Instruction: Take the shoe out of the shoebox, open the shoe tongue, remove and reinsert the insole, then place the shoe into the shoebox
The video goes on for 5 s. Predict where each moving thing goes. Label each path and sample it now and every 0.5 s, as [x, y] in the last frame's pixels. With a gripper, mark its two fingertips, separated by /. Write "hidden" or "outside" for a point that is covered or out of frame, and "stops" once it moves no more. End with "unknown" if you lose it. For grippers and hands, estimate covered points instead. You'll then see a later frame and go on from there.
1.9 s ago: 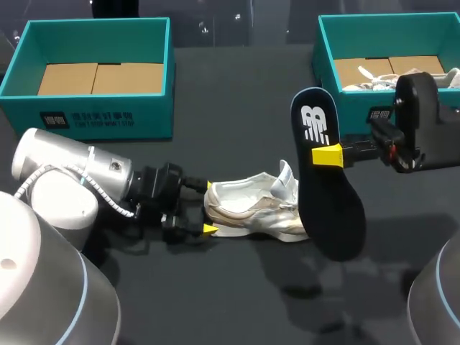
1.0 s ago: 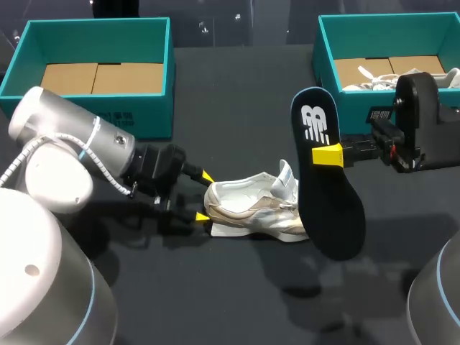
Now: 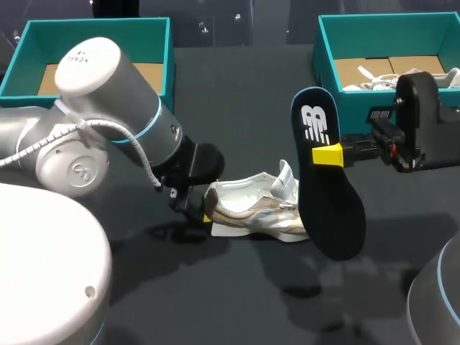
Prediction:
white and beige sneaker: [275, 208] [275, 208] [275, 208] [275, 208] [275, 208] [275, 208] [275, 208] [273, 207] [269, 203] [261, 204] [253, 199]
robot's left gripper: [213, 185]/[207, 220] [220, 186]/[215, 221] [223, 181]/[219, 216] [234, 164]/[232, 199] [252, 167]/[250, 197] [259, 180]/[258, 198] [257, 194]/[257, 195] [260, 189]/[260, 190] [260, 184]/[259, 185] [256, 180]/[256, 181] [256, 175]/[255, 176]

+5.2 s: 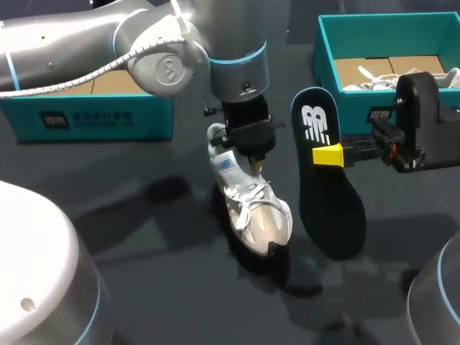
white and beige sneaker: [249, 196] [246, 211] [244, 216] [250, 220] [256, 223] stops
black and blue insole: [326, 178] [326, 178] [326, 178] [326, 178] [326, 178] [326, 178] [326, 178] [326, 178] [334, 166] [344, 152] [346, 135]
robot's left gripper: [254, 171]/[253, 171] [255, 185]/[253, 185] [255, 196]/[253, 196] [261, 201]/[260, 202] [268, 207]/[267, 207] [290, 199]/[269, 201] [315, 146]/[275, 159] [300, 133]/[261, 152] [310, 94]/[278, 123] [290, 79]/[270, 116] [285, 76]/[270, 114]
robot's right gripper: [312, 156]/[311, 155] [312, 156]/[311, 155] [312, 156]/[311, 155] [312, 156]/[311, 155] [312, 156]/[311, 155] [312, 156]/[311, 155] [312, 156]/[311, 155] [312, 156]/[311, 155] [312, 156]/[312, 155] [333, 127]/[332, 127] [331, 113]/[330, 112]

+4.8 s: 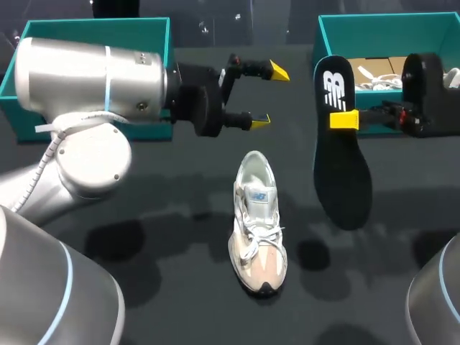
black and blue insole: [340, 146] [355, 118] [351, 112] [344, 106] [336, 101] [326, 101] [320, 101] [319, 101] [318, 100] [320, 99] [319, 94]
robot's left gripper: [286, 80]/[270, 118] [279, 65]/[268, 103] [277, 72]/[267, 109] [283, 63]/[273, 102] [289, 66]/[280, 105] [298, 72]/[289, 105] [302, 79]/[294, 105] [310, 84]/[305, 100] [312, 85]/[308, 96] [314, 87]/[311, 94] [315, 89]/[314, 91]
robot's right gripper: [329, 121]/[328, 120] [345, 88]/[344, 89] [343, 82]/[342, 83] [332, 70]/[331, 71] [322, 66]/[322, 67] [308, 65]/[308, 67] [306, 68]/[305, 69] stops

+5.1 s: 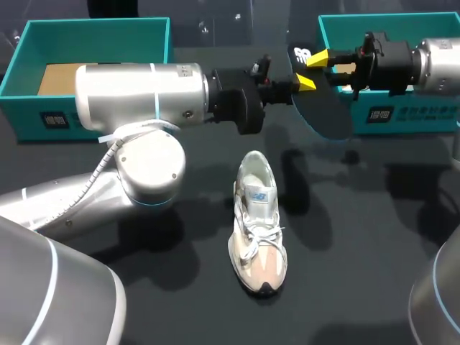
black and blue insole: [319, 93] [296, 92] [267, 83] [262, 73] [258, 62] [258, 67] [259, 72] [263, 84] [267, 96] [270, 103] [271, 104]
robot's left gripper: [314, 88]/[313, 90] [289, 87]/[288, 90] [263, 87]/[263, 90] [257, 77]/[257, 79] [253, 71]/[253, 73] [257, 75]/[257, 76] [259, 75]/[259, 75] [264, 79]/[264, 77] [268, 89]/[268, 88] [270, 95]/[270, 93] [271, 95]/[271, 93]
robot's right gripper: [305, 64]/[304, 73] [329, 59]/[321, 91] [343, 63]/[334, 95] [343, 63]/[334, 96] [343, 63]/[334, 96] [343, 63]/[334, 96] [343, 63]/[334, 96] [343, 63]/[334, 96] [341, 66]/[335, 96] [337, 56]/[344, 84] [324, 48]/[347, 72]

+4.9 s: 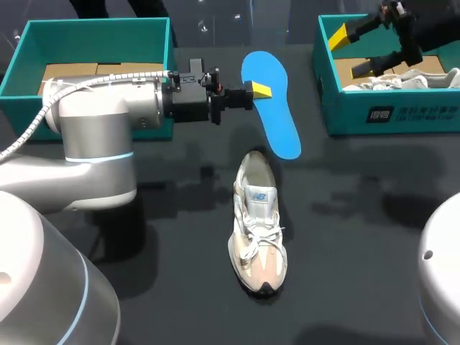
black and blue insole: [271, 104] [271, 104] [271, 104] [271, 104] [271, 104] [271, 104] [271, 104] [270, 103] [269, 101] [267, 97] [263, 84]
robot's left gripper: [271, 95]/[271, 93] [271, 95]/[271, 93] [271, 95]/[271, 93] [271, 95]/[271, 93] [271, 95]/[271, 93] [271, 95]/[271, 93] [271, 95]/[271, 93] [271, 95]/[271, 93] [271, 95]/[271, 93] [266, 89]/[267, 88] [264, 80]/[264, 79]
robot's right gripper: [328, 48]/[348, 72] [302, 49]/[338, 66] [267, 53]/[317, 61] [250, 64]/[304, 59] [245, 67]/[300, 61] [258, 69]/[313, 69] [284, 57]/[340, 66] [302, 52]/[353, 71] [306, 64]/[348, 92] [312, 72]/[342, 106] [310, 71]/[325, 108]

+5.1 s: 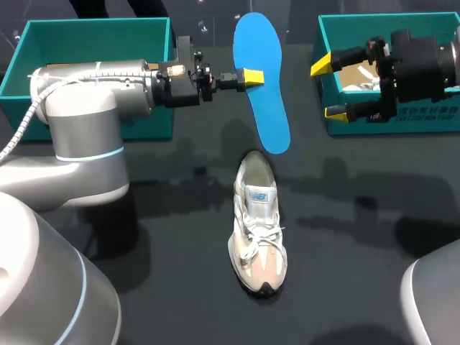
black and blue insole: [262, 81] [252, 68] [249, 62] [246, 56] [244, 62] [245, 80] [247, 95] [252, 100] [259, 100] [264, 100] [268, 100]
robot's left gripper: [263, 78]/[263, 77] [253, 71]/[253, 71] [247, 65]/[247, 66] [248, 69]/[249, 71] [241, 75]/[241, 78] [247, 83]/[247, 86] [244, 90]/[244, 92] [249, 96]/[249, 98] [256, 96]/[256, 97] [263, 96]/[262, 97] [268, 95]/[268, 97]
robot's right gripper: [311, 73]/[323, 110] [315, 78]/[314, 114] [315, 78]/[311, 115] [315, 78]/[311, 114] [315, 78]/[311, 114] [315, 78]/[311, 114] [315, 78]/[311, 114] [307, 83]/[303, 116] [287, 89]/[285, 119] [278, 94]/[277, 114] [271, 98]/[271, 112]

